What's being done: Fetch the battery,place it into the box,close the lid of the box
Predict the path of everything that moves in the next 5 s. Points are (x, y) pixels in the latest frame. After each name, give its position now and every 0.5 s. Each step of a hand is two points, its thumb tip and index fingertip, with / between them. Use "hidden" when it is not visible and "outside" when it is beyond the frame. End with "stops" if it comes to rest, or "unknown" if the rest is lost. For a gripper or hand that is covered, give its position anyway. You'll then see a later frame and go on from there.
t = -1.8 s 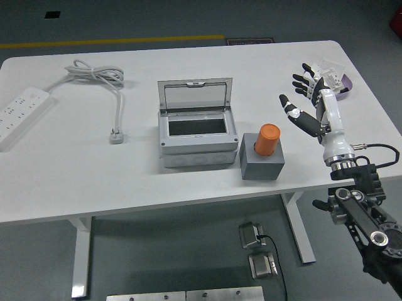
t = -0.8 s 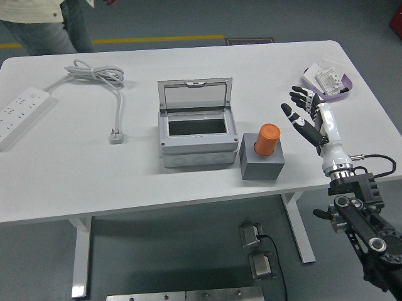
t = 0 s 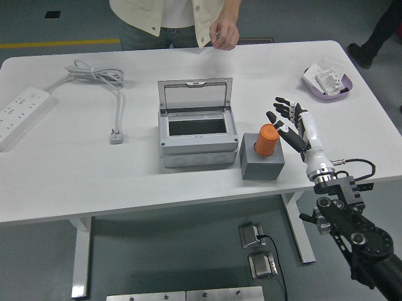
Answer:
orange cylindrical battery: (267, 140) (267, 140) (266, 140) (267, 140) (266, 139) (264, 140) (263, 140) (264, 140) (268, 141) (270, 139) (270, 128)
five-fingered robot hand: (268, 113)/(276, 98) (249, 121)/(261, 104) (239, 131)/(255, 105) (245, 128)/(264, 103) (244, 129)/(264, 105) (241, 133)/(259, 109) (242, 136)/(256, 113) (246, 135)/(256, 115) (256, 134)/(258, 119) (259, 131)/(258, 118) (258, 121)/(256, 108)
human hand on the left: outside (185, 65)/(188, 85) (182, 77)/(186, 100) (186, 76)/(190, 100) (188, 75)/(191, 100) (188, 75)/(191, 99) stops
human hand on the right: (214, 43)/(215, 46) (195, 82)/(202, 95) (194, 82)/(203, 103) (194, 76)/(203, 103) (195, 73)/(203, 103) stops

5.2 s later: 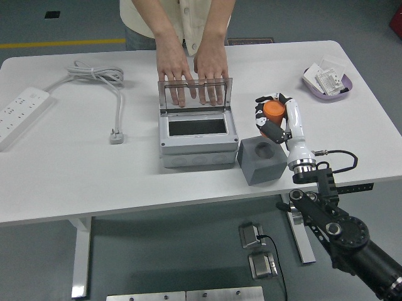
orange cylindrical battery: (272, 120) (255, 92) (227, 95) (219, 105) (213, 108) (213, 110) (215, 113) (215, 114) (217, 116) (215, 123) (196, 130)
five-fingered robot hand: (259, 113)/(256, 100) (238, 89)/(233, 78) (213, 96)/(208, 83) (206, 107)/(201, 89) (199, 111)/(194, 93) (198, 113)/(193, 99) (200, 116)/(194, 103) (200, 118)/(194, 104) (199, 116)/(193, 101) (193, 117)/(193, 103) (182, 114)/(183, 100)
human hand on the left: (188, 74)/(194, 98) (187, 74)/(190, 96) (185, 73)/(186, 87) stops

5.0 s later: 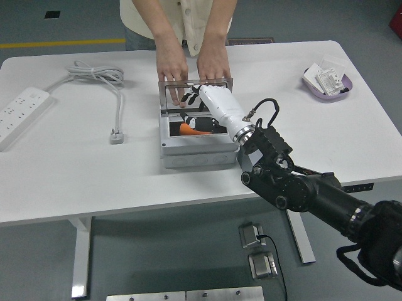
transparent hinged box lid: (195, 95) (195, 95) (195, 95) (195, 95) (195, 95) (195, 96) (195, 101) (195, 105) (196, 110) (197, 122) (197, 123)
five-fingered robot hand: (182, 114)/(183, 100) (165, 98)/(172, 79) (189, 69)/(201, 53) (206, 58)/(217, 53) (206, 66)/(217, 64) (198, 81)/(209, 77) (192, 90)/(204, 82) (187, 105)/(199, 95) (185, 117)/(197, 104) (189, 127)/(200, 113) (224, 96)/(237, 82)
human hand on the left: (185, 73)/(185, 87) (185, 73)/(185, 87) (185, 73)/(185, 86) (185, 73)/(185, 86) (185, 73)/(185, 86) (185, 73)/(185, 85) (185, 72)/(185, 83) (185, 72)/(185, 83) (185, 72)/(185, 83) (190, 64)/(192, 80) outside

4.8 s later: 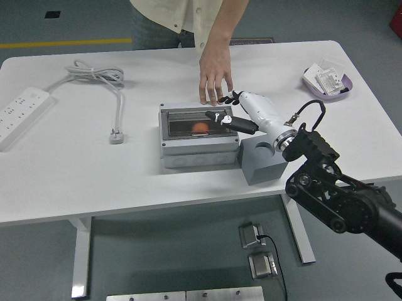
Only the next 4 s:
five-fingered robot hand: (207, 114)/(219, 101) (249, 69)/(264, 54) (291, 44)/(290, 36) (284, 51)/(286, 40) (276, 58)/(279, 44) (271, 62)/(277, 44) (273, 56)/(281, 35) (294, 49)/(303, 28) (323, 52)/(335, 33)
human hand on the right: (202, 72)/(203, 103) (193, 76)/(207, 99) (30, 21)/(33, 24) outside outside outside outside outside outside

